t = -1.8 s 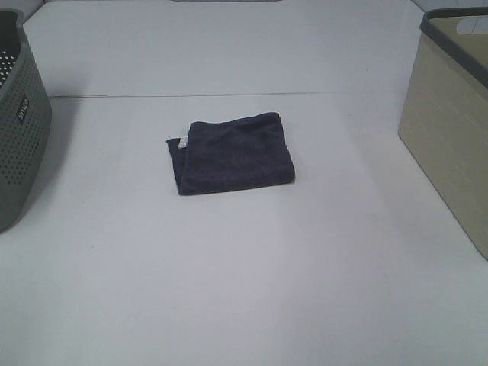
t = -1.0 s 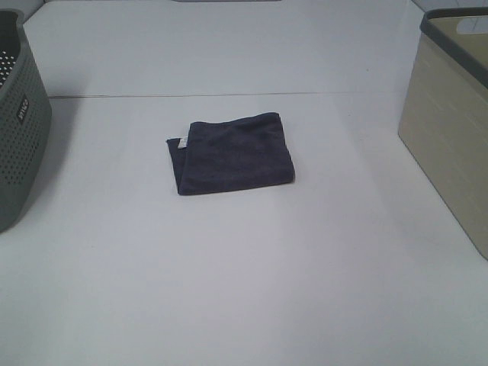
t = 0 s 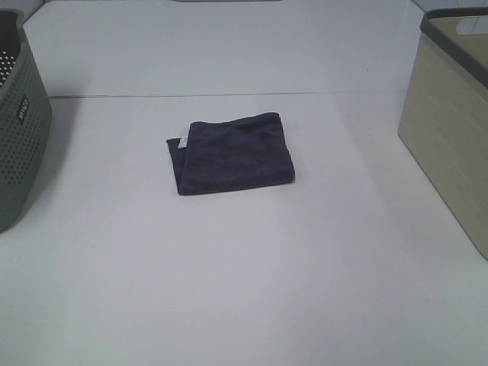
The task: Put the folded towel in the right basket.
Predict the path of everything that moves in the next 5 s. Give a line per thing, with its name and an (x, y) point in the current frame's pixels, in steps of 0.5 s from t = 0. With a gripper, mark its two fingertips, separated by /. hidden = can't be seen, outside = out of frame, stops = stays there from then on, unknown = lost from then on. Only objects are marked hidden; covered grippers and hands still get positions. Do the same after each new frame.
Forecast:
dark navy folded towel: (233, 154) (233, 154) (233, 154) (233, 154) (233, 154) (233, 154) (233, 154) (233, 154) (233, 154) (200, 158) (196, 163)
black robot gripper: outside outside outside outside outside outside (303, 64)/(350, 93) (278, 113)/(319, 135) (269, 130)/(307, 153) (214, 158)/(250, 161) (228, 171)/(235, 167)

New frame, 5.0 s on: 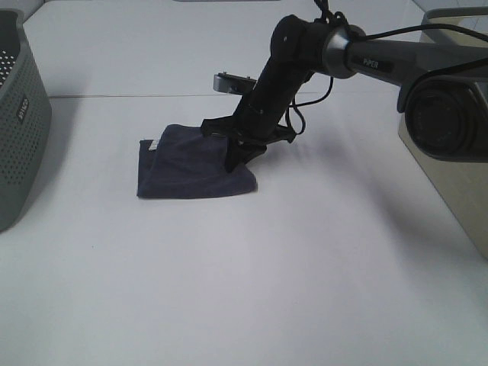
dark navy folded towel: (196, 163) (277, 30) hidden hidden hidden hidden hidden hidden hidden hidden hidden

